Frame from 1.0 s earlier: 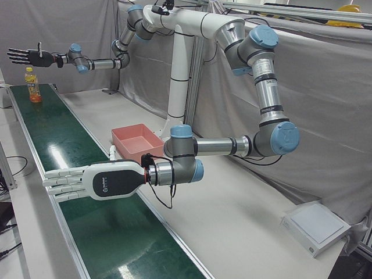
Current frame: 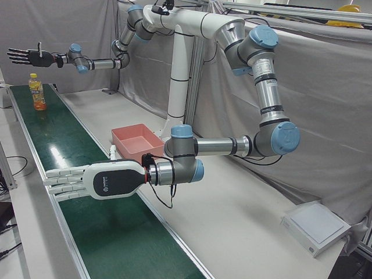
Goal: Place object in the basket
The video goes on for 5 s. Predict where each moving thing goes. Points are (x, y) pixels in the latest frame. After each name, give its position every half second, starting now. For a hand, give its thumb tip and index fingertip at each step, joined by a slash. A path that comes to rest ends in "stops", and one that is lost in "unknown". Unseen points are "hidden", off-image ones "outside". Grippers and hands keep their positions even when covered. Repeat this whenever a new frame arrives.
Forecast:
orange drink bottle with yellow cap: (37, 92) (40, 96) (42, 100) (45, 104) (47, 108) (50, 112) (53, 116) (55, 120) (58, 125) (61, 131) (66, 138)
right robot hand: (113, 146)/(46, 173) (113, 144)/(46, 171) (113, 143)/(46, 170) (113, 141)/(46, 167) (113, 140)/(46, 164) (113, 138)/(46, 162) (112, 138)/(46, 161) (107, 140)/(46, 163) (102, 138)/(42, 159) (97, 133)/(37, 151) (97, 135)/(37, 151)

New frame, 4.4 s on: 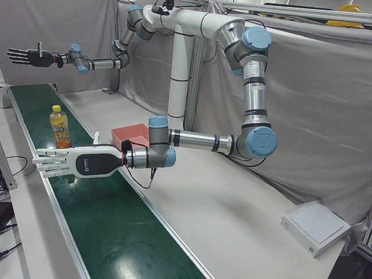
orange drink bottle with yellow cap: (60, 130) (65, 137) (70, 144) (74, 151) (78, 158) (82, 162) (89, 147) (96, 131) (109, 121) (126, 114) (135, 115)
right robot hand: (97, 133)/(37, 151) (97, 134)/(37, 151) (96, 136)/(37, 151) (95, 138)/(42, 150) (93, 139)/(57, 145) (92, 139)/(71, 139) (97, 126)/(79, 124) (102, 113)/(87, 109) (115, 105)/(102, 101) (130, 100)/(120, 96) (141, 97)/(125, 94)

